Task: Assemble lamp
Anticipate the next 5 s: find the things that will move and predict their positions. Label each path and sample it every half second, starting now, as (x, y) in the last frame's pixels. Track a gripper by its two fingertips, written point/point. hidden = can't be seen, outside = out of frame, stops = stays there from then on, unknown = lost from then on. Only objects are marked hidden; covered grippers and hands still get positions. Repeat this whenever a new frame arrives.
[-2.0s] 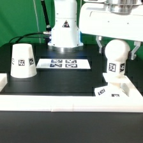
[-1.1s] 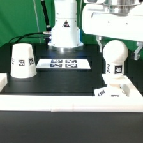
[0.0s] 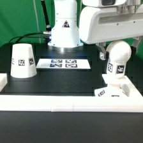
gripper: (107, 58)/(131, 54) (110, 60)/(127, 54) (114, 61)/(123, 54) (116, 61)/(119, 54) (114, 61)/(121, 55) (110, 60)/(126, 56) (107, 59)/(128, 57) (107, 57)/(131, 59) (110, 56)/(131, 60) (111, 55)/(131, 61) (106, 56)/(133, 61)

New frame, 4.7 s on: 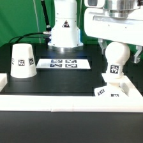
gripper: (109, 55)/(133, 61) (105, 57)/(133, 60) (105, 59)/(133, 58) (106, 61)/(128, 56) (111, 62)/(124, 55) (116, 63)/(119, 54) (116, 62)/(117, 55) (112, 62)/(118, 55) (108, 61)/(122, 57) (106, 60)/(127, 58) (105, 59)/(129, 59)

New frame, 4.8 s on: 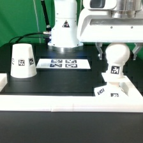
gripper: (105, 59)/(128, 59) (106, 58)/(129, 60) (109, 56)/(128, 62) (105, 56)/(130, 61) (103, 58)/(132, 59) (104, 60)/(130, 57) (108, 61)/(127, 55) (116, 62)/(126, 54) (118, 63)/(119, 53) (118, 62)/(117, 54) (114, 61)/(120, 55)

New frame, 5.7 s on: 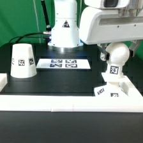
gripper: (108, 60)/(127, 57) (106, 58)/(129, 58) (105, 57)/(129, 59) (107, 55)/(128, 60) (110, 55)/(128, 60) (106, 55)/(134, 59) (104, 58)/(133, 57) (106, 59)/(131, 54) (108, 60)/(127, 53) (110, 59)/(125, 54) (106, 58)/(126, 54)

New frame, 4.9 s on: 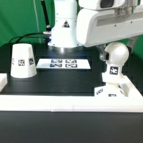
white lamp bulb: (116, 60) (114, 59) (112, 59) stops
white lamp base: (111, 89) (108, 87) (109, 88) stops
gripper: (107, 59)/(126, 54) (104, 56)/(126, 54) (103, 52)/(129, 49) (81, 41)/(108, 38) (64, 33)/(92, 30) (65, 34)/(92, 31) (55, 35)/(80, 33) (41, 37)/(66, 35) (41, 37)/(66, 35) (34, 39)/(57, 38) (28, 40)/(52, 40)

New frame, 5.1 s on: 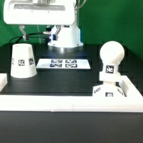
white lamp shade: (23, 61) (23, 61) (23, 61) (23, 61) (23, 61) (22, 62) (22, 62) (22, 62) (21, 61) (26, 56) (34, 50)
gripper: (28, 40)/(52, 40) (25, 42)/(47, 42) (20, 43)/(42, 42) (20, 46)/(41, 46) (18, 47)/(40, 47) (18, 46)/(40, 47) (20, 47)/(42, 47) (20, 52)/(41, 52) (29, 53)/(33, 53) (30, 52)/(31, 52) (40, 47)/(42, 47)

